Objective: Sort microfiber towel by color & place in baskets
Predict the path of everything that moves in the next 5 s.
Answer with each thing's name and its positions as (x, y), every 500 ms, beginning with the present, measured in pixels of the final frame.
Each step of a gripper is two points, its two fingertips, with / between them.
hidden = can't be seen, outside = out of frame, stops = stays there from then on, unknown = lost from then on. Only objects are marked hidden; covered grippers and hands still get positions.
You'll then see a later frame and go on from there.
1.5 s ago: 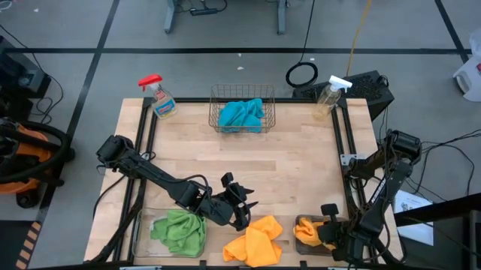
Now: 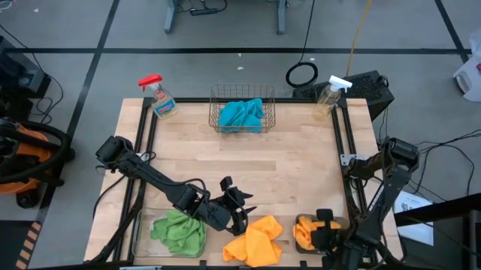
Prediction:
orange microfiber towel: (256, 242) (256, 242) (256, 242) (256, 242) (257, 239) (259, 236) (261, 229) (265, 210) (270, 189) (273, 181) (274, 180)
robot's left gripper: (253, 196)/(257, 207) (254, 196)/(257, 207) (256, 212)/(259, 223) (249, 231)/(251, 242) (245, 227)/(249, 246) (248, 229)/(250, 243) (252, 228)/(252, 228) (259, 213)/(259, 213) (264, 190)/(265, 191) (267, 187)/(267, 188) (267, 182)/(268, 183)
robot's right gripper: (311, 238)/(311, 238) (312, 237)/(312, 237) (316, 235)/(316, 233) (318, 232)/(318, 228) (317, 231)/(317, 228) (320, 229)/(319, 226) (315, 229)/(315, 226) (307, 220)/(307, 217) (297, 204)/(298, 198) (283, 199)/(287, 186) (282, 203)/(286, 183)

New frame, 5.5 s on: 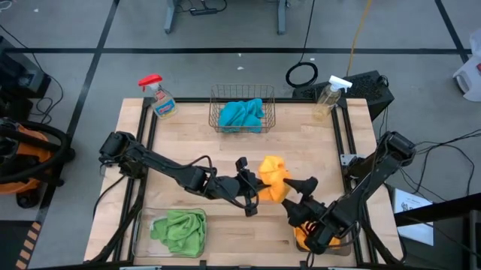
orange microfiber towel: (274, 179) (275, 184) (275, 189) (276, 198) (287, 213) (303, 227) (317, 235) stops
robot's left gripper: (270, 183)/(270, 183) (273, 187)/(273, 188) (272, 186)/(272, 189) (269, 186)/(271, 197) (256, 185)/(261, 199) (254, 188)/(259, 201) (255, 184)/(260, 197) (254, 184)/(259, 198) (254, 184)/(258, 198) (253, 189)/(258, 203) (253, 194)/(257, 207)
robot's right gripper: (278, 196)/(284, 179) (275, 190)/(282, 181) (276, 189)/(279, 185) (279, 191)/(280, 191) (290, 210)/(290, 210) (310, 218)/(310, 218) (324, 229)/(324, 229) (331, 230)/(331, 230) (326, 233)/(326, 233) (323, 230)/(323, 230) (322, 230)/(322, 230)

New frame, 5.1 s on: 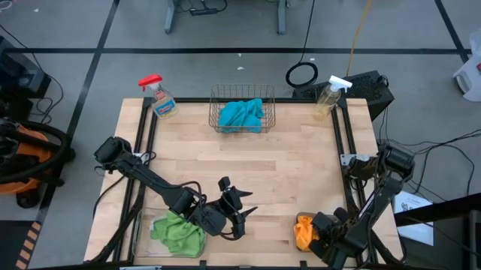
orange microfiber towel: (318, 235) (319, 236) (321, 236) (322, 236) (324, 235) (325, 235) stops
robot's left gripper: (253, 194)/(257, 207) (254, 195)/(258, 208) (254, 195)/(258, 208) (254, 195)/(258, 208) (254, 195)/(258, 208) (254, 195)/(258, 208) (254, 192)/(259, 206) (257, 189)/(261, 203) (258, 165)/(260, 176) (251, 168)/(251, 168) (237, 168)/(237, 168)
robot's right gripper: (321, 230)/(322, 230) (321, 231)/(322, 230) (328, 235)/(332, 227) (328, 235)/(329, 226) (308, 231)/(308, 231) (306, 227)/(306, 227) (305, 227)/(305, 227) (307, 224)/(307, 224) (296, 189)/(296, 189) (286, 178)/(286, 178) (288, 176)/(288, 176)

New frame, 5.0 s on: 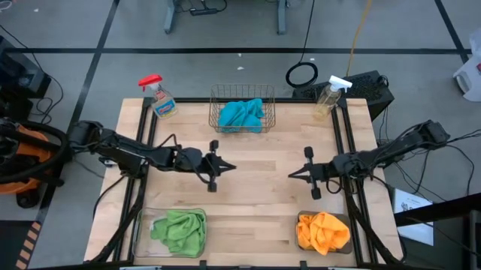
robot's left gripper: (237, 168)/(237, 168) (225, 165)/(225, 165) (217, 164)/(217, 164) (207, 166)/(207, 166) (203, 165)/(203, 165) (198, 163)/(198, 163) (193, 160)/(193, 160) (187, 159)/(187, 159) stops
robot's right gripper: (288, 176)/(288, 176) (290, 177)/(290, 177) (290, 174)/(290, 174) (291, 176)/(291, 176) (291, 176)/(291, 176) (296, 173)/(296, 173) (301, 172)/(301, 172) stops

